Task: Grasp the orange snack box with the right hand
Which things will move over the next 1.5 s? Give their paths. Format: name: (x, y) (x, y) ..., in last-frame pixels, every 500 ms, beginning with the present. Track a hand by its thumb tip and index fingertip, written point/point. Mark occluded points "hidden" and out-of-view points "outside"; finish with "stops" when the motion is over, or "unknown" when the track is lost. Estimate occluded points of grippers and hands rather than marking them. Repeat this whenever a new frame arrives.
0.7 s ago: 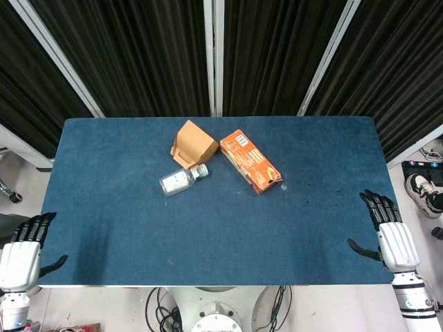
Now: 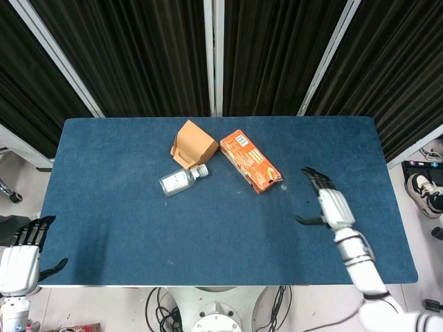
left robot hand: (66, 259)/(55, 216) (60, 263)/(46, 221) (56, 265)/(41, 223) (55, 266)/(40, 223)
right robot hand: (296, 217)/(302, 169) (242, 188)/(251, 146) (241, 178)/(253, 144) (248, 166)/(253, 143)

